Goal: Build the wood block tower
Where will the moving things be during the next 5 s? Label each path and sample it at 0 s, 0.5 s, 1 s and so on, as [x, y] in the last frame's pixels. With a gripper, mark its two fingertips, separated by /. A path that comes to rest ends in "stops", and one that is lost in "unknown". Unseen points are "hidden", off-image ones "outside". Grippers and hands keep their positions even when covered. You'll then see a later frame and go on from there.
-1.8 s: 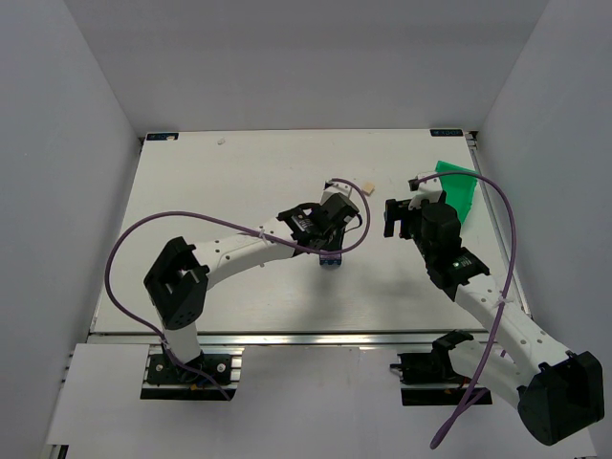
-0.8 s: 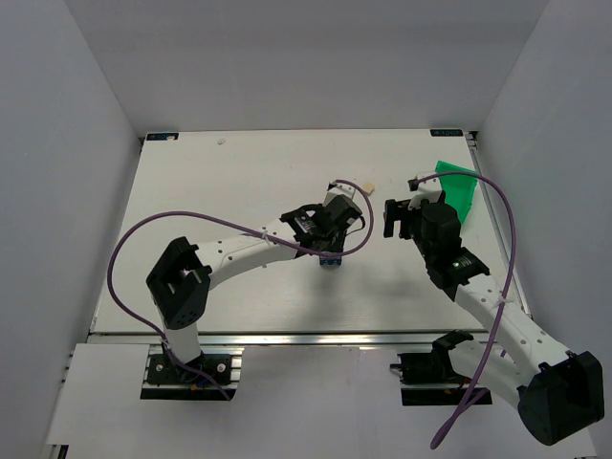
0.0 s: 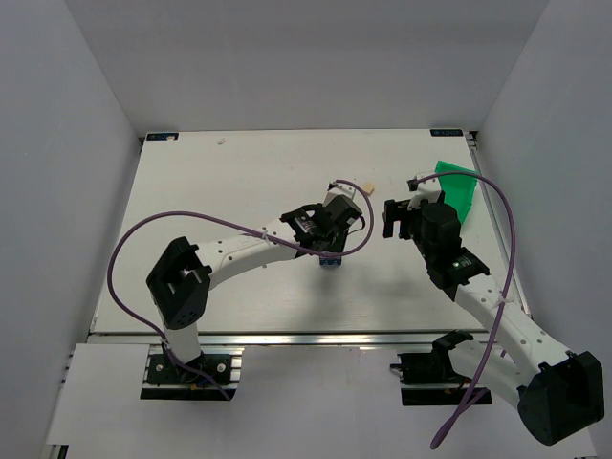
small natural wood block: [368, 189] [368, 189] [368, 189] [368, 189] [368, 189] [368, 189] hidden hidden [344, 194] [336, 210] [329, 231]
robot's left gripper: [325, 237]/[338, 241] [323, 237]/[341, 242] [327, 237]/[345, 243] [321, 233]/[346, 241] [316, 204]/[348, 214] [251, 198]/[284, 195] [236, 202]/[269, 196] [236, 201]/[268, 194] [260, 203]/[289, 204] [305, 217]/[319, 233] [311, 217]/[320, 233]
robot's right gripper: [385, 213]/[416, 207] [385, 213]/[416, 207] [385, 213]/[416, 207] [384, 213]/[416, 207] [378, 204]/[408, 199] [359, 178]/[386, 183] [359, 186]/[380, 191] [365, 188]/[374, 190] [355, 195]/[364, 194] [330, 213]/[332, 204] [326, 238]/[324, 232]

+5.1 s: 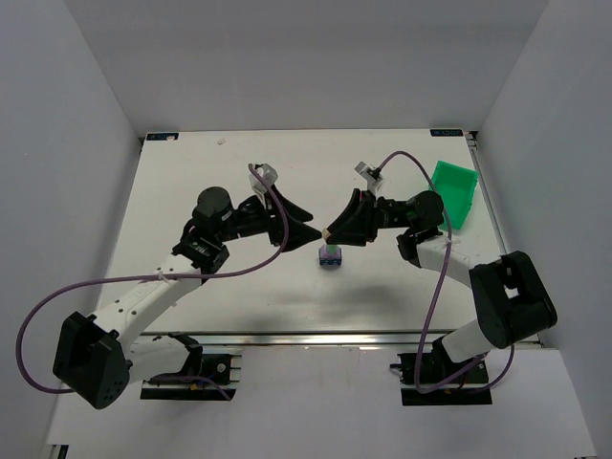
small natural wood block: [328, 233] [328, 232] [331, 227] [327, 219] [321, 211] [314, 203] [309, 201] [306, 201] [302, 203] [299, 208] [300, 224]
robot's left gripper: [313, 217]/[321, 234] [322, 224]/[327, 233] [328, 222]/[331, 229] [328, 218]/[331, 226] [315, 212]/[326, 227] [304, 219]/[316, 235] [307, 209]/[317, 218] [305, 206]/[313, 210] [298, 213]/[303, 214] [289, 212]/[301, 217] [299, 226]/[307, 241]
robot's right gripper: [325, 238]/[323, 232] [325, 239]/[322, 233] [326, 235]/[324, 225] [325, 233]/[324, 222] [318, 225]/[318, 215] [309, 203]/[310, 200] [302, 205]/[304, 203] [299, 199]/[302, 198] [297, 204]/[300, 203] [295, 209]/[299, 207] [298, 228]/[299, 219]

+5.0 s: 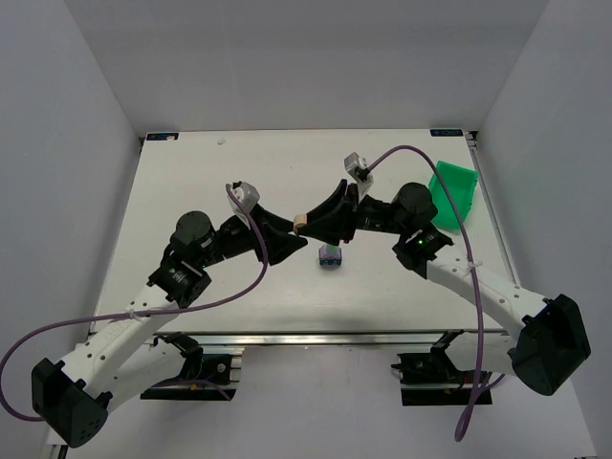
small natural wood block: [300, 224] [301, 228] [303, 229] [301, 229] [301, 229] [300, 227] [280, 222] hidden hidden hidden hidden
robot's left gripper: [298, 225]/[307, 240] [301, 232]/[308, 251] [300, 229]/[309, 246] [302, 232]/[308, 245] [302, 232]/[308, 244] [302, 233]/[306, 243] [276, 225]/[286, 228] [256, 249]/[267, 250] [267, 254]/[277, 257] [273, 261]/[282, 267] [274, 263]/[282, 268]
robot's right gripper: [297, 227]/[298, 219] [299, 233]/[299, 223] [301, 235]/[301, 225] [299, 238]/[299, 229] [300, 238]/[301, 223] [306, 231]/[305, 220] [317, 209]/[332, 190] [340, 196]/[367, 183] [346, 193]/[375, 181] stops

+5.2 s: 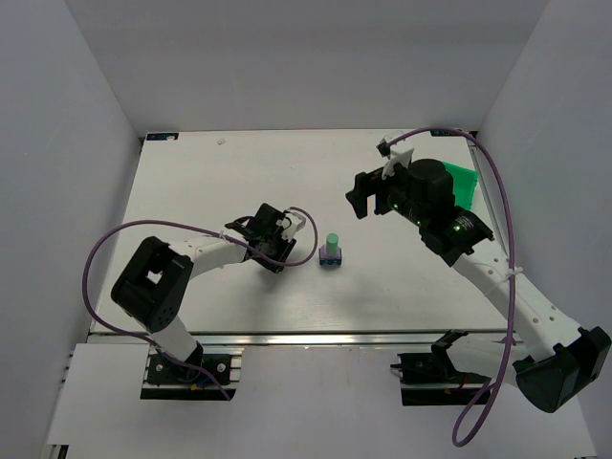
small natural wood block: hidden hidden hidden [300, 214] [321, 217] [332, 229] [336, 231] stops
robot's left gripper: [274, 262]/[282, 268] [272, 259]/[285, 268] [275, 259]/[284, 264] [285, 224]/[293, 231] [321, 201]/[322, 213] [330, 227]/[329, 238] stops
robot's right gripper: [347, 193]/[376, 180] [347, 195]/[376, 181] [347, 195]/[376, 181] [349, 200]/[378, 185] [379, 204]/[412, 197] [386, 204]/[421, 200] stops

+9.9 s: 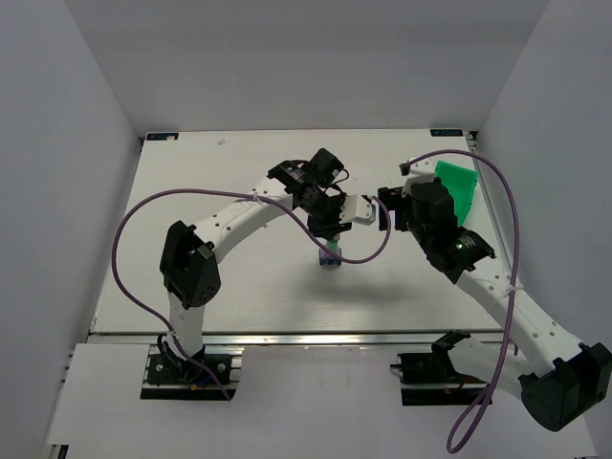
robot's left gripper: [333, 229]/[332, 239] [333, 229]/[332, 239] [333, 228]/[332, 239] [332, 229]/[331, 240] [332, 228]/[331, 241] [332, 224]/[330, 246] [333, 223]/[332, 240] [334, 224]/[332, 241] [323, 190]/[333, 222] [234, 244]/[265, 240] [206, 240]/[236, 224]
robot's right gripper: [381, 208]/[414, 201] [380, 208]/[413, 202] [380, 209]/[412, 202] [379, 209]/[412, 202] [379, 209]/[412, 202] [379, 209]/[412, 202] [379, 209]/[412, 202] [379, 209]/[412, 202] [383, 206]/[417, 201] [395, 209]/[429, 211] [395, 225]/[427, 231]

